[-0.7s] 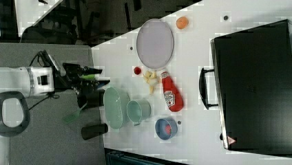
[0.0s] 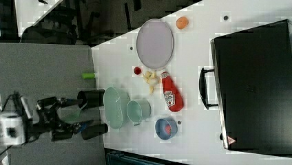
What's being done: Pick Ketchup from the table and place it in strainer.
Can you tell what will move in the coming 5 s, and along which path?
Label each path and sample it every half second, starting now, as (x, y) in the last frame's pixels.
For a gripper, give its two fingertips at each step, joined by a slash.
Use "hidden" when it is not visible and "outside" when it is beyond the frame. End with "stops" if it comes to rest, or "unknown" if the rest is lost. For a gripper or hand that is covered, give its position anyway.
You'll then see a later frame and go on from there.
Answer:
red ketchup bottle: (172, 93) (172, 93) (172, 93) (172, 93) (171, 91) (169, 90) (162, 90) (134, 97) (121, 100) (111, 103) (102, 106)
black robot gripper: (93, 122)/(83, 101) (134, 109)/(126, 102) (157, 98)/(150, 98) (165, 89)/(160, 89) (170, 90)/(165, 90) (174, 94)/(170, 93) (170, 98)/(166, 97) (143, 105)/(139, 104) (130, 108)/(126, 107) (119, 111)/(116, 110) (109, 113)/(107, 112)

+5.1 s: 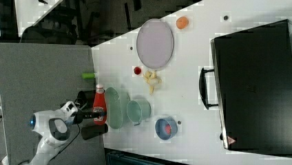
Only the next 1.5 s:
red ketchup bottle: (99, 106) (106, 108) (113, 109) (117, 110)

